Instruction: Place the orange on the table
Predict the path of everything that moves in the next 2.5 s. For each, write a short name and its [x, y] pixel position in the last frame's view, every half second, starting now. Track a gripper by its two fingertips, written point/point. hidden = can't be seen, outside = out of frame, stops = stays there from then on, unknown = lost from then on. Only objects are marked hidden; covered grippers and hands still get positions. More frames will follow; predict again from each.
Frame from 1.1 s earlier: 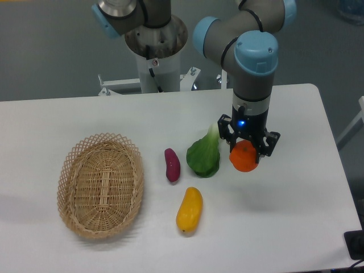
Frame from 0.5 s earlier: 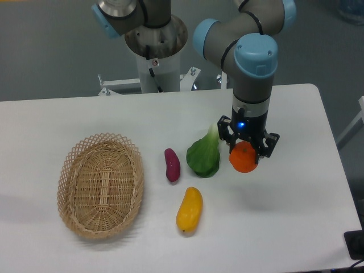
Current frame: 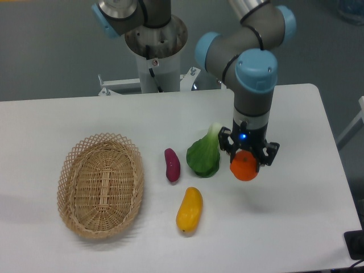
orange: [245, 167] [242, 186] [236, 197] [233, 201] [231, 202] [231, 204]
gripper: [253, 165]/[234, 158] [253, 191]/[233, 185] [245, 199]/[227, 192] [241, 204]/[223, 197] [247, 204]/[219, 194] [259, 204]/[227, 193]

